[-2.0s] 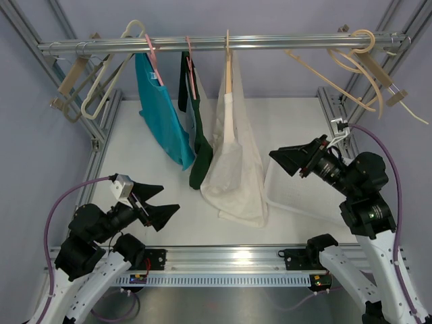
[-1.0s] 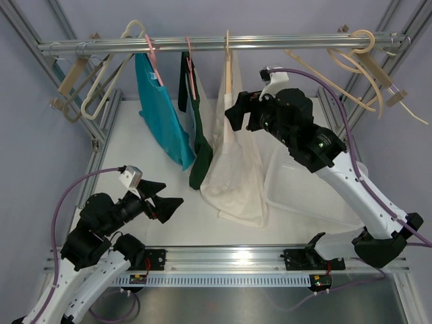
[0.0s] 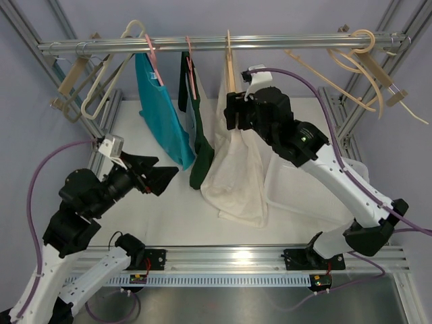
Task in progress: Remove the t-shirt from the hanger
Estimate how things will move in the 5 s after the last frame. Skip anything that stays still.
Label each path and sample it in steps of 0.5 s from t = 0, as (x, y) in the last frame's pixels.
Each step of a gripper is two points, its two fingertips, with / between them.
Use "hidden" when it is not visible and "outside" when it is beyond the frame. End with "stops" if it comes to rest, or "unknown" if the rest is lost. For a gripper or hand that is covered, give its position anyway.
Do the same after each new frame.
cream t-shirt: (235, 161) (235, 161) (235, 161) (235, 161) (233, 158) (231, 154) (228, 149) (224, 143) (221, 145) (216, 138) (201, 100)
beige plastic hanger: (232, 84) (232, 84) (232, 84) (231, 84) (229, 82) (225, 82) (217, 88) (208, 94) (204, 100) (195, 103) (164, 95)
robot's left gripper: (159, 159)/(178, 168) (194, 109)/(215, 111) (214, 74)/(237, 76) (225, 73)/(240, 76) (228, 72)/(231, 73) (224, 70)/(227, 71) (216, 81)/(219, 82) (202, 93)/(205, 94) (192, 99)/(194, 99) (194, 98)/(196, 98) (141, 84)/(144, 85)
robot's right gripper: (226, 111)/(248, 105) (267, 135)/(276, 132) (263, 170)/(268, 167) (260, 176)/(266, 172) (258, 176)/(263, 173) (253, 176)/(258, 173) (243, 179)/(256, 169) (199, 201)/(214, 183) (188, 211)/(188, 211) (182, 233)/(182, 233) (206, 214)/(206, 214)

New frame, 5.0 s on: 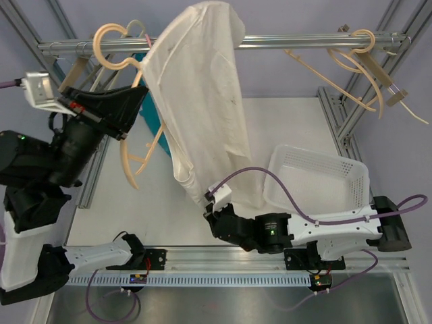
cream t-shirt: (201, 100) (201, 149) (218, 176) (213, 180) (212, 176) (244, 146) (299, 122) (303, 154) (306, 180) (308, 186) (312, 187)
beige plastic hanger: (163, 95) (166, 144) (179, 185) (177, 187) (171, 183) (150, 184) (153, 190) (166, 190) (182, 173) (198, 142) (218, 115)
robot's left gripper: (141, 84)/(144, 85) (159, 149)/(161, 150) (162, 179)/(163, 181) (161, 183)/(161, 185) (156, 176)/(156, 178) (127, 180)/(128, 182) (144, 187)/(145, 188) (156, 185)/(158, 187) (176, 169)/(178, 170) (197, 133)/(200, 133) (215, 105)/(218, 105)
robot's right gripper: (206, 214)/(206, 214) (250, 179)/(250, 179) (249, 170)/(256, 165) (218, 182)/(229, 165) (223, 180)/(223, 180) (260, 117)/(260, 117) (343, 57)/(343, 57) (323, 113)/(323, 113) (329, 165)/(329, 165) (314, 167)/(334, 182) (334, 161)/(353, 173)

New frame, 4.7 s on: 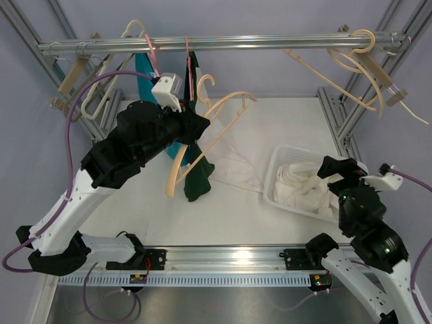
beige plastic hanger: (206, 129) (228, 102) (236, 89) (239, 81) (244, 80) (245, 79) (244, 76) stops
robot's left gripper: (205, 120)/(208, 121) (229, 90)/(232, 91) (244, 77)/(248, 78) (241, 70)/(244, 70) (244, 68)/(247, 69) (243, 74)/(249, 75) (225, 75)/(245, 79) (181, 86)/(191, 87) (187, 88)/(196, 89) (188, 83)/(191, 84) (187, 83)/(188, 83)
robot's right gripper: (327, 157)/(347, 172) (324, 165)/(341, 172) (311, 172)/(314, 172) (297, 176)/(300, 175) (293, 176)/(297, 176) (293, 176)/(297, 176) (290, 176)/(294, 176) (285, 174)/(289, 173) (282, 173)/(286, 173) (280, 175)/(285, 174) (274, 175)/(278, 174)

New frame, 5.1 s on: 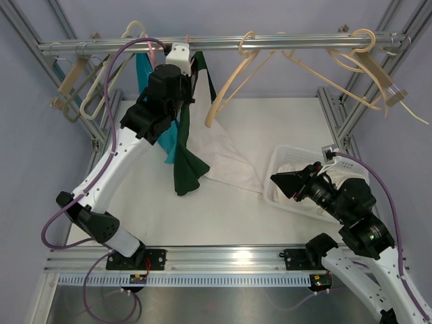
green and white t-shirt: (209, 142) (202, 146) (193, 157) (183, 169) (174, 193) (178, 186) (183, 186) (195, 202) (200, 209) (201, 210) (213, 196)
thin pink wire hanger: (189, 80) (182, 91) (167, 111) (153, 125) (152, 138) (144, 138) (123, 161) (113, 202) (115, 222) (116, 224) (93, 219)
teal t-shirt: (161, 115) (159, 114) (157, 111) (157, 110) (159, 113) (160, 116) (161, 120) (162, 124) stops
robot's left gripper: (187, 83)/(187, 83) (180, 84)/(180, 84) (165, 116)/(165, 116) (146, 131)/(146, 131) (148, 134)/(149, 134) (151, 107)/(152, 107) (112, 150)/(113, 150) (110, 197)/(110, 197) (114, 219)/(114, 219) (111, 224)/(111, 224) (76, 224)/(76, 224)
robot's right gripper: (272, 175)/(277, 173) (253, 182)/(262, 176) (190, 207)/(206, 189) (151, 221)/(167, 200) (147, 246)/(147, 246) (149, 258)/(149, 258) (183, 232)/(183, 232) (193, 185)/(193, 185) (178, 180)/(191, 167) (185, 175)/(185, 175) (225, 152)/(225, 152)

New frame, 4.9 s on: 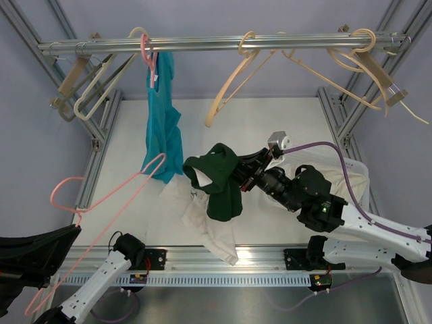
green and white t-shirt: (207, 201) (259, 161) (304, 128) (315, 122) (324, 120) (317, 148) (307, 172) (305, 176) stops
thin pink wire hanger: (92, 219) (106, 214) (119, 208) (122, 205) (126, 202) (128, 200) (133, 193) (142, 182) (139, 173) (149, 152) (165, 117)
robot's left gripper: (78, 225)/(78, 225) (102, 209)/(102, 209) (111, 203)/(112, 203) (117, 198)/(117, 199) (120, 196)/(120, 196) (124, 194)/(124, 194) (131, 183)/(132, 183) (139, 172)/(139, 173) (138, 164)/(138, 164) (149, 140)/(149, 140) (169, 101)/(169, 101)
robot's right gripper: (221, 157)/(221, 157) (290, 90)/(290, 90) (333, 67)/(333, 67) (356, 56)/(356, 56) (381, 47)/(381, 47) (331, 120)/(331, 120) (316, 180)/(316, 180) (322, 171)/(335, 182) (299, 164)/(299, 164) (296, 182)/(297, 183) (300, 170)/(319, 175)

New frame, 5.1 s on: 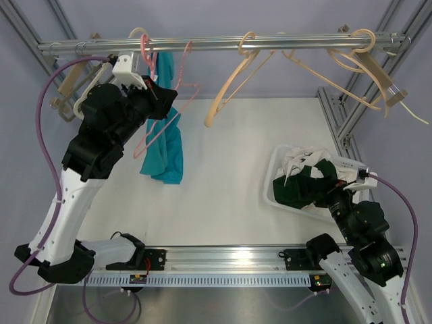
thin pink wire hanger: (170, 106) (185, 89) (195, 86) (203, 86) (210, 85) (208, 84) stops
teal t-shirt: (162, 126) (162, 126) (162, 126) (162, 126) (162, 126) (162, 126) (161, 121) (163, 120) (163, 119) (161, 122) (156, 140)
thick pink plastic hanger: (153, 73) (153, 73) (153, 73) (153, 73) (153, 73) (152, 73) (151, 71) (153, 70) (153, 71) (146, 80) (132, 118)
robot's left gripper: (175, 91)/(175, 91) (196, 74)/(197, 74) (199, 79)/(199, 79) (189, 86)/(203, 87) (150, 80)/(161, 80) (148, 77)/(156, 77) (147, 78)/(153, 78) (149, 73)/(153, 73) (152, 73)/(153, 73) (143, 72)/(144, 72) (135, 110)/(136, 110)
robot's right gripper: (298, 174)/(317, 178) (294, 178)/(313, 180) (291, 181)/(309, 182) (290, 181)/(308, 182) (287, 180)/(304, 180) (281, 181)/(296, 181) (277, 182)/(292, 180) (275, 182)/(288, 180) (271, 182)/(284, 179) (259, 183)/(271, 179) (205, 210)/(219, 197)

